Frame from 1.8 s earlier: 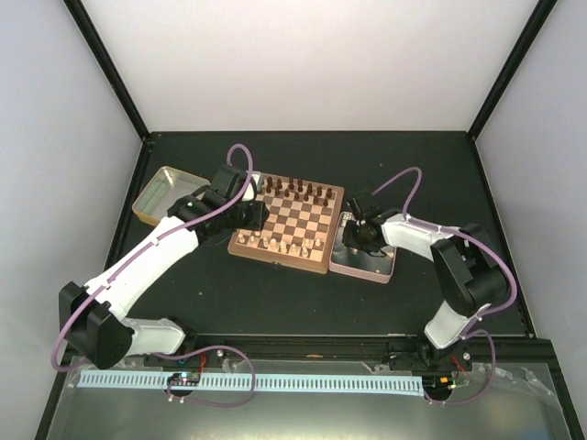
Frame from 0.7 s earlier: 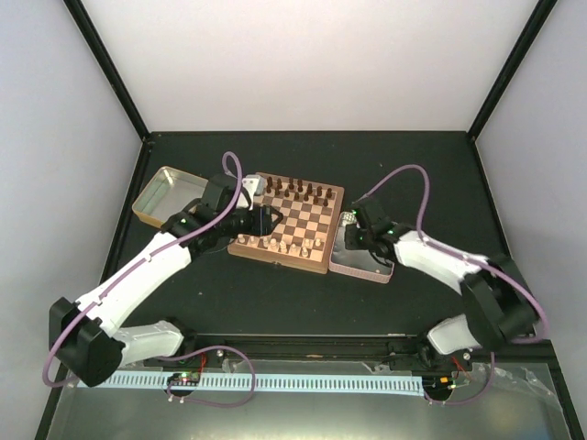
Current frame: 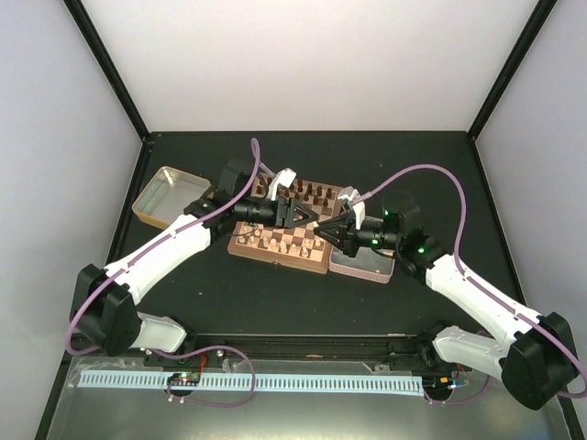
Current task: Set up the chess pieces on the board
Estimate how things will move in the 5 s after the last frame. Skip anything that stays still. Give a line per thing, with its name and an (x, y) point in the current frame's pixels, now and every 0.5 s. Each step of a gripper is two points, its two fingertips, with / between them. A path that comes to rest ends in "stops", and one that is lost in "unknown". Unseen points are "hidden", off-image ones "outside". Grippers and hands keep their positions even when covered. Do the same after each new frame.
light wooden chess piece: (315, 225) (314, 225) (313, 223) (318, 202) (317, 200) (312, 199) (269, 210) hidden hidden hidden hidden
left gripper: (317, 214)/(315, 221) (318, 217)/(316, 224) (318, 215)/(315, 222) (316, 193)/(313, 200) (315, 191)/(311, 198) (309, 191)/(306, 198) (266, 204)/(263, 213) (240, 214)/(238, 230) stops
right gripper: (317, 225)/(315, 231) (317, 224)/(313, 231) (319, 218)/(312, 230) (325, 205)/(323, 211) (326, 202)/(323, 208) (325, 199)/(322, 205) (316, 202)/(316, 207) (294, 222)/(299, 231) (289, 228)/(295, 236) (286, 233)/(293, 240) (285, 234)/(292, 241)

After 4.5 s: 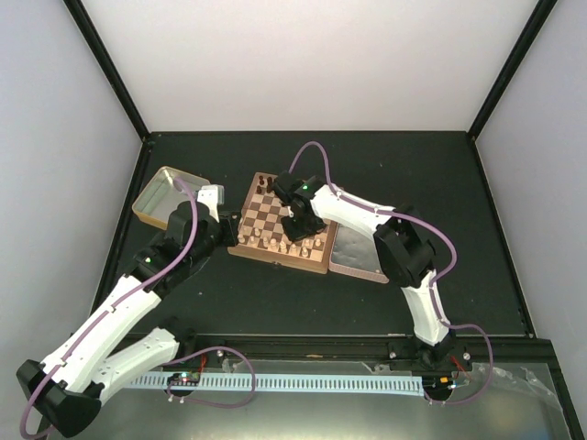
left gripper: (241, 215)/(238, 231) (241, 215)/(238, 231) (244, 216)/(240, 231) (244, 217)/(241, 231) (248, 218)/(244, 231) (260, 218)/(257, 227) (279, 216)/(277, 223) (287, 218)/(284, 227) (289, 216)/(286, 225) stops
right gripper: (286, 233)/(293, 240) (285, 234)/(292, 241) (283, 232)/(290, 239) (284, 233)/(290, 240) (285, 232)/(291, 240) (298, 221)/(302, 231) (331, 218)/(333, 228) (340, 228)/(342, 238) stops

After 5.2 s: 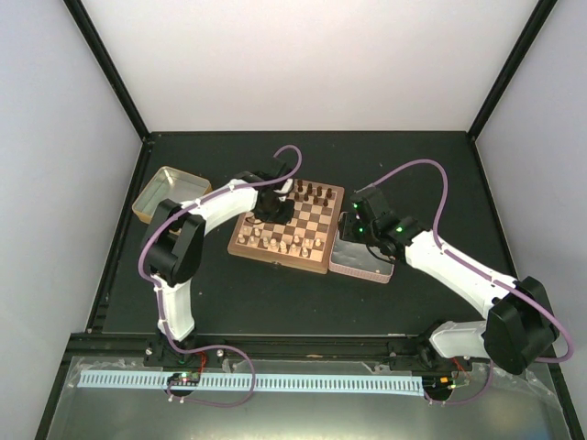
left gripper: (293, 214)/(288, 223) (293, 214)/(289, 223) (303, 217)/(299, 225) (319, 243)/(314, 250) (321, 254)/(315, 259) (321, 255)/(315, 260) (312, 248)/(306, 254) (299, 239)/(294, 246) (287, 230)/(282, 238) (274, 220)/(270, 229) (273, 219)/(269, 228)
right gripper: (339, 227)/(341, 237) (339, 227)/(341, 237) (344, 230)/(346, 240) (363, 232)/(364, 242) (368, 233)/(368, 243) (367, 233)/(367, 243) (367, 237)/(369, 245) (368, 244)/(372, 248) (368, 250)/(375, 251) (369, 256)/(378, 254) (367, 255)/(378, 252)

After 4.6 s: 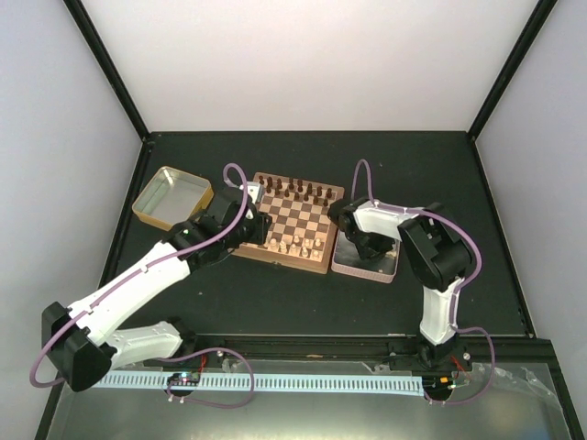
left gripper: (272, 219)/(269, 228) (273, 219)/(270, 228) (274, 219)/(270, 228) (275, 220)/(271, 228) (276, 220)/(272, 228) (276, 220)/(273, 228) (277, 220)/(273, 228) (277, 220)/(273, 228) (277, 220)/(273, 228) (262, 215)/(259, 225) (241, 211)/(239, 225)
right gripper: (369, 257)/(378, 254) (367, 254)/(377, 252) (365, 252)/(377, 249) (364, 249)/(377, 247) (362, 247)/(376, 245) (357, 242)/(370, 244) (353, 239)/(357, 247) (350, 236)/(352, 246) (349, 234)/(351, 244) (326, 220)/(329, 230) (283, 225)/(287, 234)

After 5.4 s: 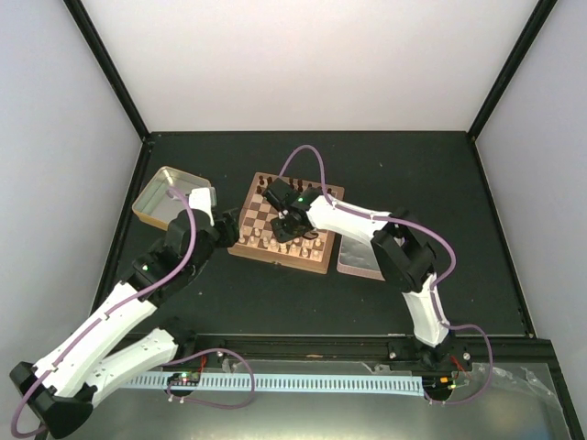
left gripper: (238, 211)/(238, 225) (238, 211)/(237, 225) (238, 211)/(237, 225) (237, 211)/(236, 225) (237, 211)/(236, 225) (237, 211)/(236, 225) (237, 211)/(236, 225) (237, 211)/(236, 225) (238, 211)/(237, 225) (243, 212)/(242, 225) (254, 213)/(253, 225)
right gripper: (275, 233)/(281, 241) (275, 232)/(280, 241) (274, 232)/(280, 240) (274, 233)/(280, 241) (274, 236)/(279, 244) (273, 239)/(279, 246) (275, 241)/(280, 249) (277, 243)/(283, 250) (284, 236)/(290, 244) (307, 224)/(312, 233) (354, 217)/(357, 226)

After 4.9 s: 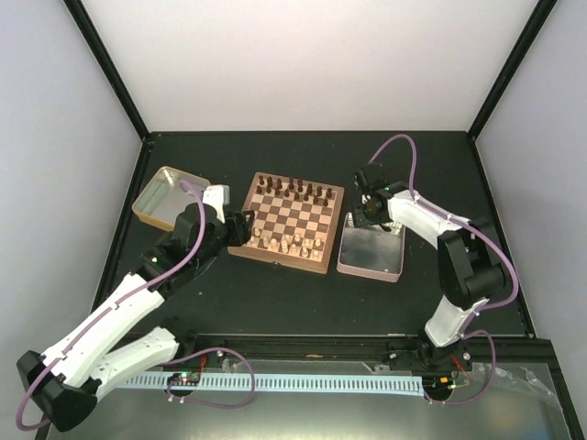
light wooden pawn: hidden hidden hidden (340, 254) (337, 251) (337, 251) (337, 251) (338, 248) (344, 231) (350, 214) (351, 214)
left gripper: (254, 213)/(252, 225) (257, 214)/(254, 225) (258, 214)/(255, 225) (260, 215)/(257, 225) (261, 215)/(259, 225) stops
right gripper: (354, 217)/(357, 226) (355, 213)/(358, 221) (367, 223)/(373, 230) (382, 239)/(390, 244) (382, 239)/(389, 245) (372, 221)/(377, 228) (363, 213)/(365, 221) (366, 214)/(370, 223) (374, 227)/(380, 233) (380, 236)/(388, 242) (375, 223)/(381, 230)

